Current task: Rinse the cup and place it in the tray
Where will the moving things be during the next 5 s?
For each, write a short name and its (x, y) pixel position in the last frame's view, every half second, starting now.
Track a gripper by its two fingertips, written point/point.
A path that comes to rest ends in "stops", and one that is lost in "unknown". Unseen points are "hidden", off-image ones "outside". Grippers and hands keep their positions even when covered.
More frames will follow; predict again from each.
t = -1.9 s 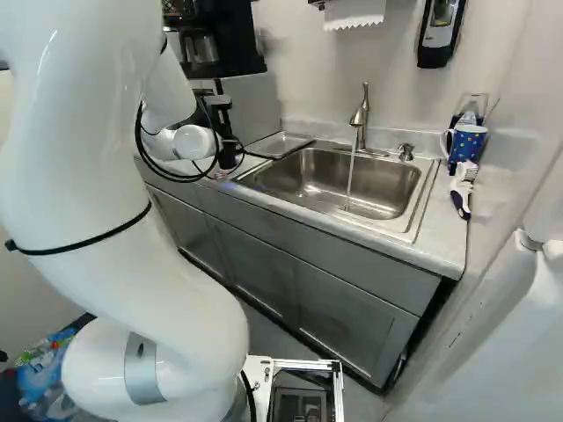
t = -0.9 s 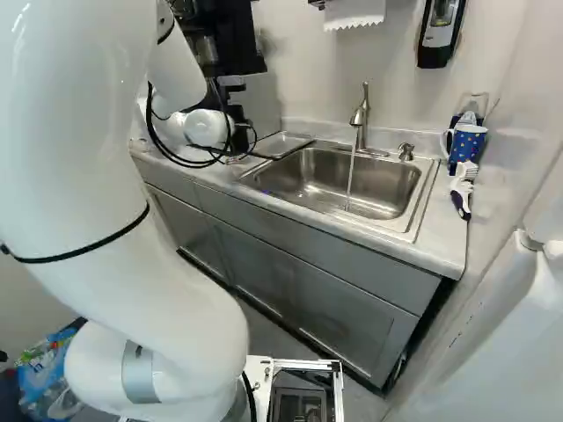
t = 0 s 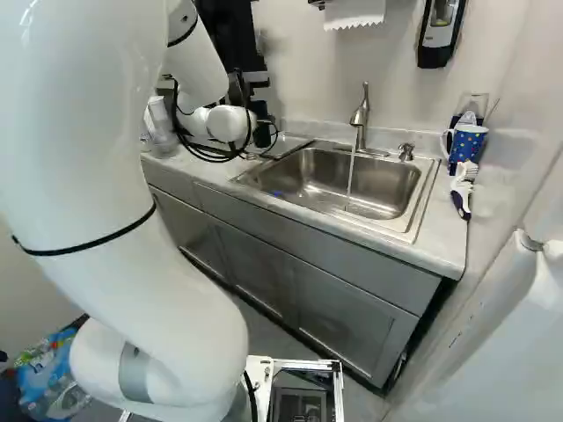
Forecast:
black cup: (259, 125) (273, 123) (286, 123) (298, 125) (307, 136) (316, 149) (328, 158) (341, 162) (350, 164) stops
robot gripper: (251, 115)/(273, 119) (264, 114)/(286, 118) (277, 114)/(299, 119) (289, 116)/(311, 120) (298, 128)/(320, 133) (308, 140)/(330, 145) (319, 149)/(342, 154) (332, 153)/(355, 159) (341, 155)/(364, 160) stops

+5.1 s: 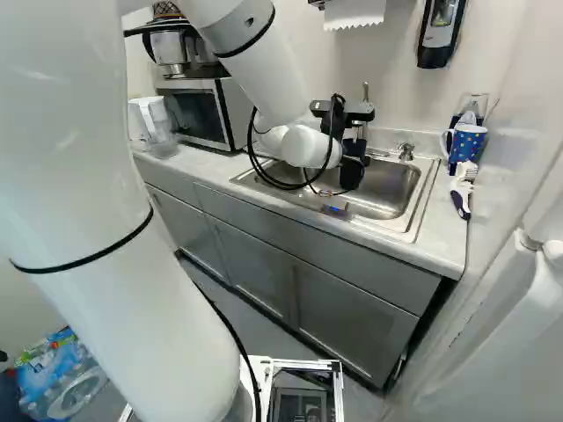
black cup: (353, 164) (353, 164) (353, 164) (353, 164) (353, 164) (353, 164) (353, 164) (353, 164) (353, 164) (350, 163) (337, 161)
robot gripper: (344, 155)/(367, 160) (344, 155)/(367, 160) (344, 155)/(367, 160) (344, 155)/(367, 160) (344, 155)/(367, 160) (344, 155)/(367, 160) (344, 155)/(367, 160) (344, 155)/(367, 160) (344, 155)/(367, 160) (341, 155)/(364, 160) (329, 153)/(352, 158)

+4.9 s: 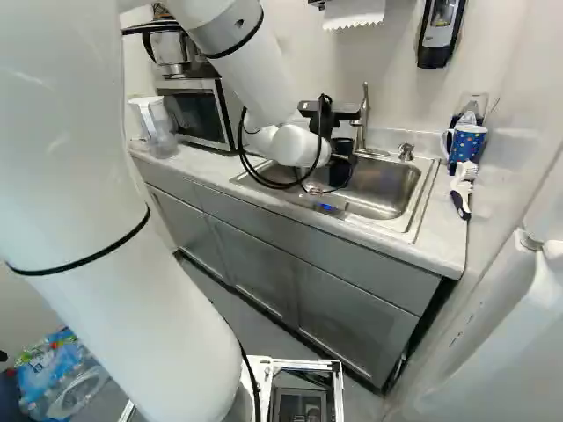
black cup: (340, 162) (325, 158) (317, 146) (315, 136) (314, 129) (314, 125) (313, 125) (312, 124) (311, 122) stops
robot gripper: (332, 154)/(355, 159) (317, 150)/(340, 156) (308, 137)/(331, 142) (306, 127)/(328, 131) (305, 120)/(328, 124) (305, 115)/(328, 120) (306, 114)/(327, 122) (307, 113)/(326, 127) (309, 111)/(323, 130) (312, 110)/(320, 132) (315, 109)/(318, 133)

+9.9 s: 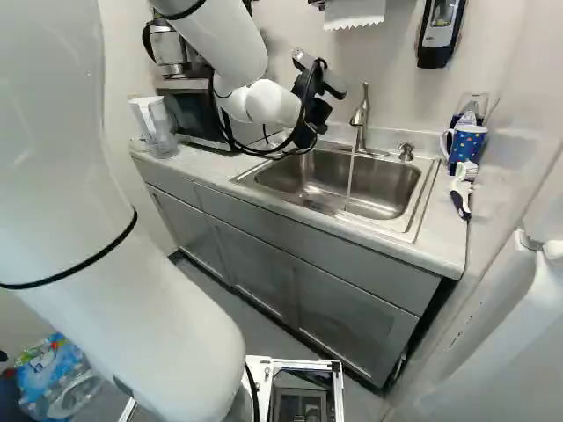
black cup: (311, 123) (312, 124) (313, 125) (311, 124) (301, 123) (290, 121) (280, 122) (276, 129) (274, 132) stops
robot gripper: (308, 112)/(325, 129) (306, 113)/(326, 126) (305, 115)/(327, 120) (303, 115)/(325, 119) (293, 113)/(315, 117) (282, 111)/(303, 116) (272, 112)/(292, 117) (268, 119)/(288, 123) (262, 121)/(292, 126) (258, 120)/(295, 125) (257, 112)/(295, 117)

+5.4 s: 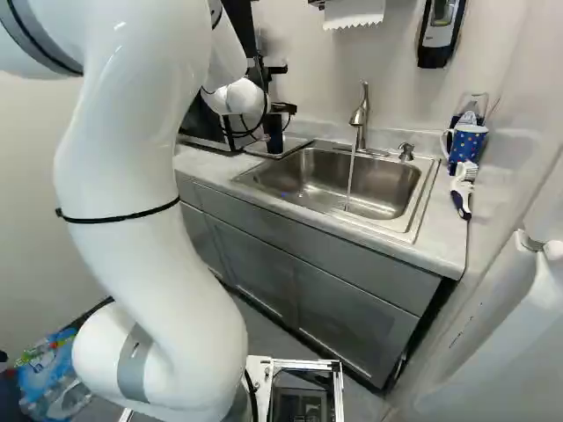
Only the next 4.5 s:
robot gripper: (256, 105)/(295, 110) (260, 95)/(300, 100) (265, 86)/(304, 91) (274, 80)/(315, 85) (286, 73)/(327, 78) (300, 62)/(341, 67) (312, 61)/(353, 65) (321, 61)/(360, 65) (331, 61)/(369, 65) (335, 61)/(371, 66)

